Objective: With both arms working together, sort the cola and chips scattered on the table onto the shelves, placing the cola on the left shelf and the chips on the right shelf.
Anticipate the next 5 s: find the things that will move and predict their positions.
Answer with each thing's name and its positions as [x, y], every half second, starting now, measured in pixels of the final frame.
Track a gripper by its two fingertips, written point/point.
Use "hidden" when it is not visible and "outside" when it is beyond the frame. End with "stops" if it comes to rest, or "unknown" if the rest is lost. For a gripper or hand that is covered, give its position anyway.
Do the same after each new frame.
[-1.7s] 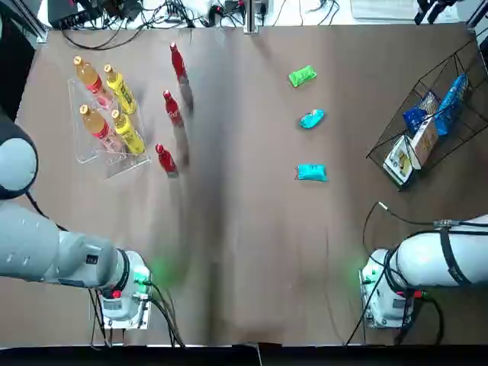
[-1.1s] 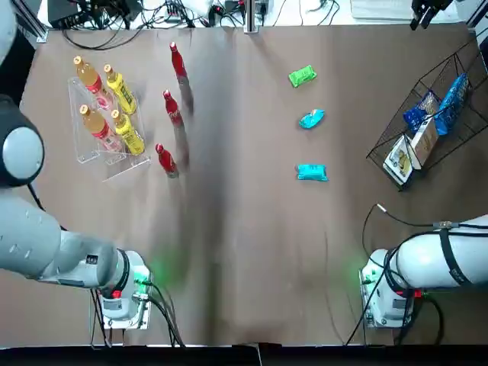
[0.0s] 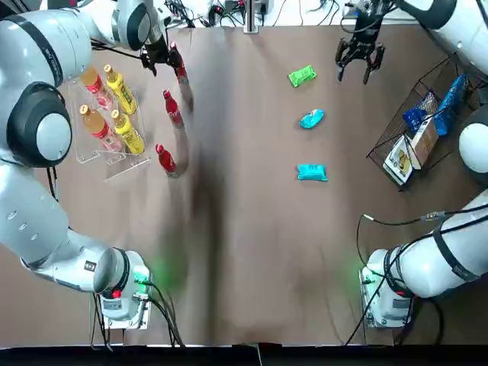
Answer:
red cola bottle: [179, 64] [179, 64] [179, 64] [179, 64] [179, 64] [178, 64] [177, 63] [160, 48] [126, 45] [83, 56] [71, 77]
left gripper: [155, 75]/[179, 70] [152, 53]/[174, 48] [156, 49]/[178, 46] [162, 51]/[181, 48] [163, 51]/[179, 47] [164, 49]/[176, 47] [164, 48]/[172, 46] [146, 29]/[155, 26] [109, 18]/[118, 15] [63, 29]/[72, 26] [51, 54]/[61, 50]
right gripper: [340, 81]/[364, 84] [322, 95]/[344, 104] [317, 100]/[337, 109] [314, 94]/[334, 105] [309, 85]/[327, 97] [304, 75]/[319, 89] [299, 65]/[312, 82] [299, 60]/[310, 78] [302, 56]/[313, 75] [308, 54]/[317, 71] [308, 60]/[315, 76]

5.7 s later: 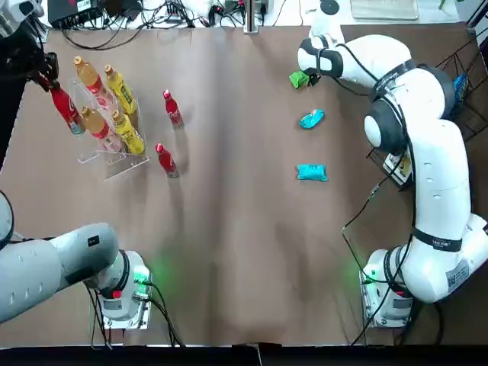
red cola bottle: [67, 109] [69, 117] [70, 125] [72, 131] stops
green chip bag: [303, 77] [329, 64] [356, 51] [394, 39] [453, 33] hidden hidden hidden hidden hidden hidden
left gripper: [47, 91]/[57, 86] [48, 97]/[60, 94] [49, 104]/[63, 101] [46, 107]/[65, 104] [37, 87]/[68, 82] [67, 58]/[98, 56] [125, 63]/[150, 62] [146, 83]/[169, 81] [160, 100]/[179, 97] [161, 106]/[176, 103] [162, 104]/[174, 101]
right gripper: [305, 72]/[310, 86] [332, 58]/[336, 70] [359, 44]/[362, 53] [397, 31]/[401, 38] [458, 23]/[464, 29] outside outside outside outside [420, 34]/[433, 43] [383, 54]/[393, 64]

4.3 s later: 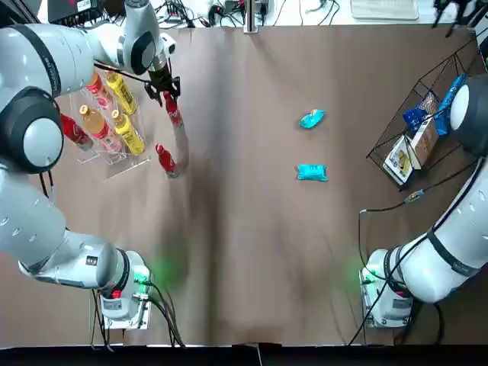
red cola bottle: [173, 110] [173, 110] [173, 110] [173, 110] [173, 110] [174, 110] [163, 94] [125, 66] [83, 67] [58, 84] [61, 96]
teal chip bag: [312, 119] [312, 119] [312, 119] [312, 119] [312, 119] [312, 119] [314, 118] [346, 89] [412, 51] [468, 39] [486, 49]
left gripper: [161, 107]/[177, 104] [162, 104]/[175, 101] [162, 102]/[173, 99] [162, 99]/[173, 96] [162, 98]/[173, 96] [163, 97]/[173, 95] [152, 78]/[161, 75] [110, 45]/[120, 41] [62, 42]/[73, 38] [36, 61]/[48, 57] [38, 77]/[50, 73]
right gripper: [433, 27]/[447, 37] [395, 47]/[406, 57] [358, 67]/[366, 77] [329, 83]/[337, 96] [314, 96]/[322, 110] [310, 108]/[315, 120] [311, 115]/[314, 123] [344, 86]/[346, 93] [410, 47]/[413, 54] [469, 33]/[474, 39] outside

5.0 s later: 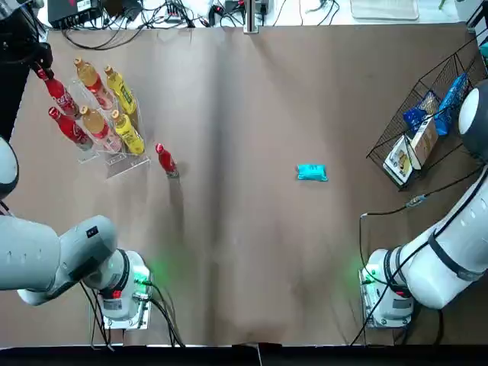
red cola bottle: [61, 96] [61, 98] [61, 101] [60, 102] [63, 101] [67, 103] [70, 105] stops
teal chip bag: [486, 49] [484, 63] [482, 74] [480, 75] [480, 75] hidden hidden hidden [480, 75] stops
left gripper: [38, 77]/[50, 73] [39, 81]/[51, 77] [38, 84]/[50, 80] [38, 85]/[50, 81] [41, 84]/[53, 80] [47, 88]/[59, 84] [52, 88]/[64, 86] [52, 70]/[72, 69] [53, 51]/[79, 53] [92, 56]/[119, 58] [141, 70]/[166, 72]
right gripper: outside outside [473, 61]/[485, 65] [452, 61]/[476, 66] [428, 63]/[451, 68] [391, 74]/[409, 82] [356, 87]/[370, 97] [341, 113]/[352, 123] [325, 140]/[334, 149] [316, 157]/[323, 167] [311, 169]/[315, 180]

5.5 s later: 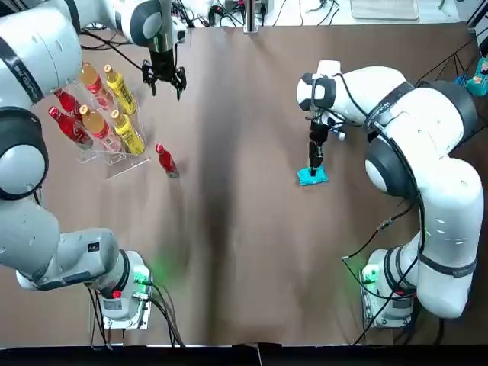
red cola bottle: [167, 162] [167, 162] [167, 162] [167, 162] [167, 162] [167, 162] [167, 162] [166, 161] [165, 152] [161, 120] [145, 87]
teal chip bag: [313, 175] [345, 133] [377, 91] hidden hidden hidden hidden hidden [468, 67] [470, 74] [467, 81]
left gripper: [154, 95]/[178, 100] [151, 116]/[173, 120] [149, 137]/[169, 141] [151, 145]/[168, 148] [152, 151]/[167, 153] [152, 154]/[166, 156] [152, 156]/[164, 157] [155, 157]/[164, 157] [156, 149]/[165, 148] [152, 117]/[161, 115] [132, 83]/[142, 80]
right gripper: [312, 169]/[313, 176] [344, 126]/[346, 133] [377, 83]/[379, 90] outside outside outside outside outside [467, 58]/[474, 65] [468, 66]/[477, 72] [464, 74]/[478, 79]

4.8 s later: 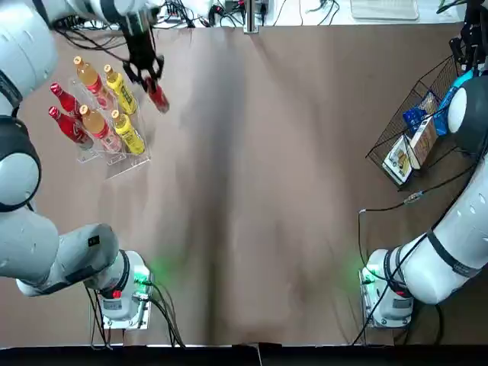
red cola bottle: [156, 94] [129, 78] [101, 62] [69, 60] [44, 66] [48, 69] [52, 73] [61, 77] [67, 81] [66, 84] [66, 87]
teal chip bag: [467, 81] hidden hidden [467, 108] stops
left gripper: [146, 91]/[155, 88] [112, 71]/[122, 67] [79, 51]/[90, 47] [44, 49]/[54, 44] [15, 55]/[25, 49] [20, 59]/[30, 53] [24, 63]/[35, 57] [34, 69]/[44, 63] [42, 74]/[51, 68] [42, 78]/[52, 73] [43, 82]/[53, 76]
right gripper: [465, 73]/[477, 78] [462, 75]/[479, 80] [459, 78]/[482, 82] [448, 61]/[473, 63] [413, 34]/[431, 39] [406, 27]/[428, 32] [398, 21]/[425, 26] [393, 24]/[421, 27] [391, 27]/[419, 28] [392, 35]/[420, 34] [393, 34]/[422, 34]

